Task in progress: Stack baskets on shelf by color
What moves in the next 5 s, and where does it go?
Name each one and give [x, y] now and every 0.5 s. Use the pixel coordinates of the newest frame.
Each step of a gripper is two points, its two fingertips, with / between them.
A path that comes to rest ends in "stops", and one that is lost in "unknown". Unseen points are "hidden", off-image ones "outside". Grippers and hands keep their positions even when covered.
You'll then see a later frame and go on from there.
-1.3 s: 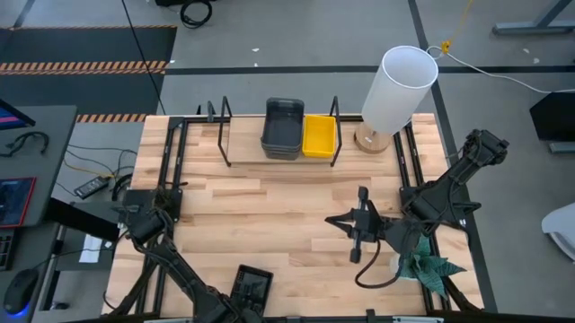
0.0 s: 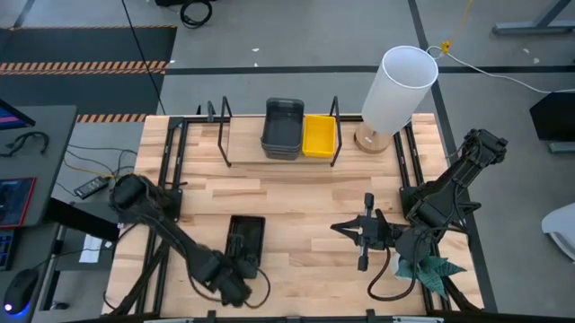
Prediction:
stack of black baskets: [244, 240] [248, 206] [248, 182] [246, 165] [244, 151] [242, 141] stops
robot's left gripper: [246, 265]/[246, 266] [246, 225]/[246, 225] [250, 202]/[250, 202] [248, 185]/[248, 186] [248, 167]/[248, 168] [253, 158]/[253, 158] [246, 156]/[247, 159] [248, 153]/[249, 163] [253, 157]/[253, 167] [238, 173]/[238, 180] [218, 168]/[218, 169]
robot's right gripper: [330, 227]/[330, 227] [330, 227]/[330, 227] [330, 227]/[330, 226] [329, 225]/[329, 225] [329, 225]/[329, 224] [329, 225]/[329, 224] [329, 225]/[329, 224] [329, 225]/[329, 225] [333, 216]/[333, 216] [352, 196]/[352, 196] [357, 180]/[357, 180]

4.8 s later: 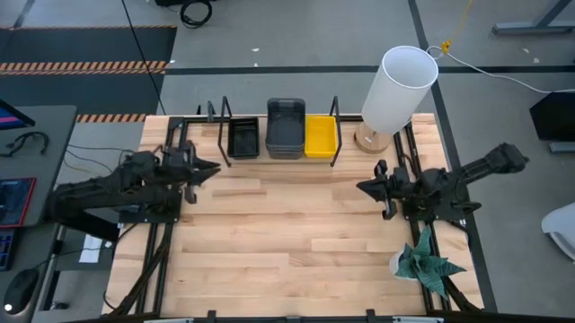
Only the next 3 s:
robot's left gripper: [223, 165]/[223, 169] [218, 172]/[219, 173] [224, 185]/[224, 185] [223, 200]/[222, 202] stops

